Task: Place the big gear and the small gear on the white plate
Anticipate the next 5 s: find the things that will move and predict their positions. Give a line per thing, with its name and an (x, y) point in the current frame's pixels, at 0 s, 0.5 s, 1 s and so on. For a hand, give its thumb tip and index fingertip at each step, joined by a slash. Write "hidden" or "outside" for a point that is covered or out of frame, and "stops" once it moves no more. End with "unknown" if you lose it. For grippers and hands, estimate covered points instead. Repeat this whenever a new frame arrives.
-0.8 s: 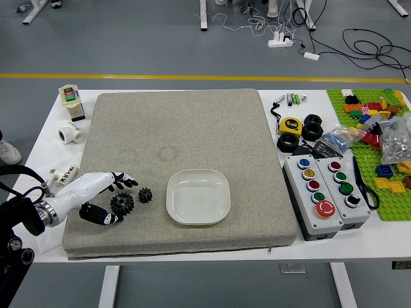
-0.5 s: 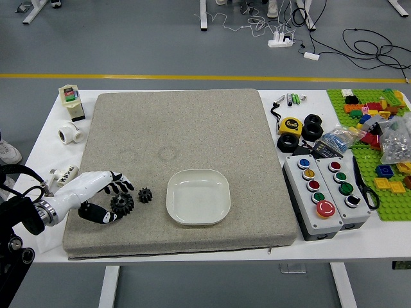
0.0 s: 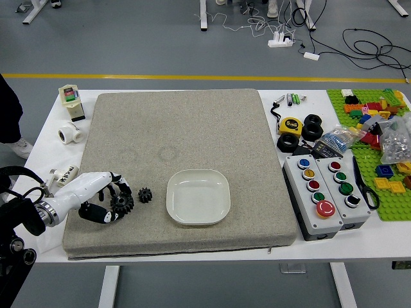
big black gear: (122, 203) (136, 184) (191, 191) (203, 202) (207, 206) stops
small black gear: (145, 195) (145, 195) (145, 195) (145, 195) (145, 195) (145, 195) (145, 195) (144, 194) (147, 185) (182, 171) (194, 185)
white and black robot hand: (123, 215)/(130, 193) (136, 197)/(143, 175) (189, 204)/(200, 182) (193, 210)/(207, 168) (176, 208)/(192, 163) (158, 209)/(170, 176) (150, 209)/(158, 187) (145, 204)/(150, 187) (148, 195)/(153, 180) (184, 180)/(188, 165) (198, 192)/(206, 170)

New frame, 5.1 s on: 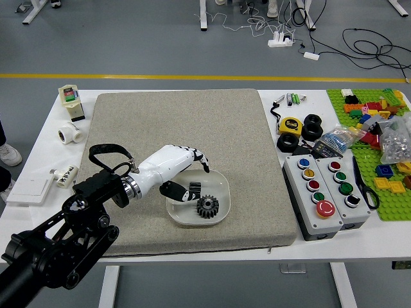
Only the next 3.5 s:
white and black robot hand: (199, 196)/(208, 171) (175, 154)/(173, 108) (141, 141)/(133, 123) (110, 115)/(114, 112) (89, 112)/(95, 110) (82, 113)/(89, 112) stops

